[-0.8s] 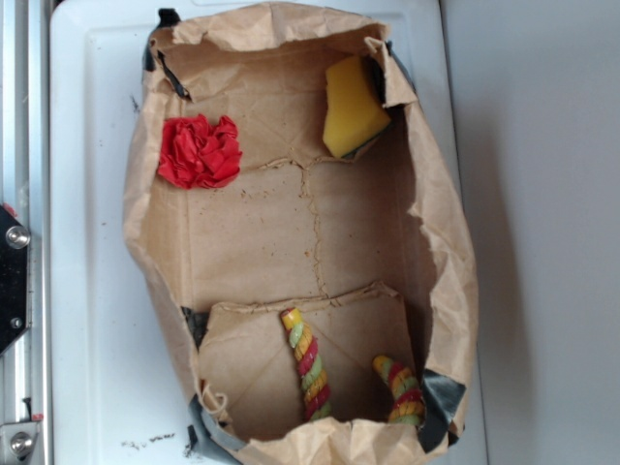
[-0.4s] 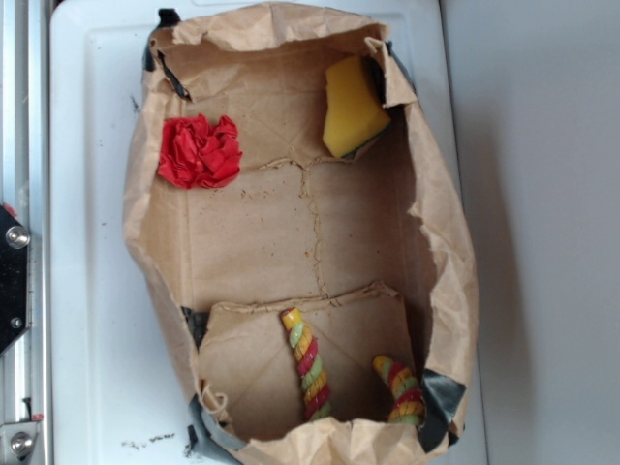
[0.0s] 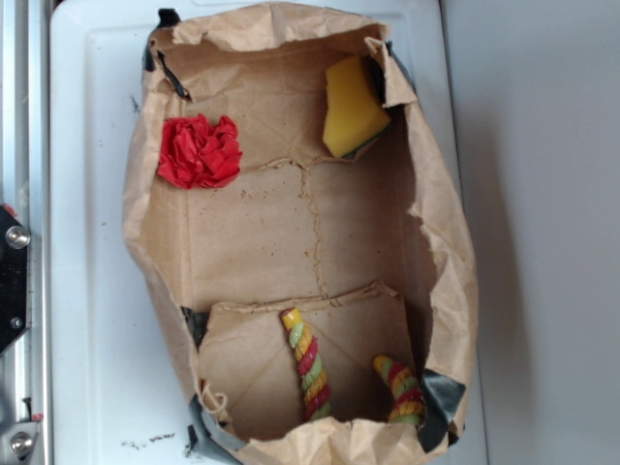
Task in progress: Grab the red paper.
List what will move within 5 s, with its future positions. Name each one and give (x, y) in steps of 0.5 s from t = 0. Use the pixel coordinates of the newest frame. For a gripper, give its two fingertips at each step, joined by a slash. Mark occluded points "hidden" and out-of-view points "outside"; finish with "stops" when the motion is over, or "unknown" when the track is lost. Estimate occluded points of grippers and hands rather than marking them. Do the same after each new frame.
robot's right gripper: (12, 186)/(2, 349) (167, 102)/(161, 244) (259, 82)/(246, 202) (267, 91)/(244, 197) (268, 101)/(255, 197) (265, 109)/(255, 203) (264, 109)/(254, 203) (260, 110)/(253, 199) (269, 125)/(258, 209) (275, 135)/(263, 212) (262, 143)/(253, 210)

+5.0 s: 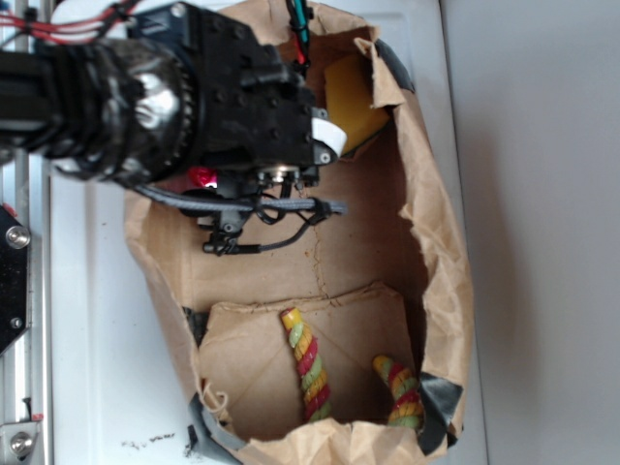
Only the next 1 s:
crumpled red paper: (201, 155) (228, 146) (255, 137)
robot's right gripper: (262, 143)/(253, 210) (261, 142)/(255, 215) (327, 152)/(328, 242)

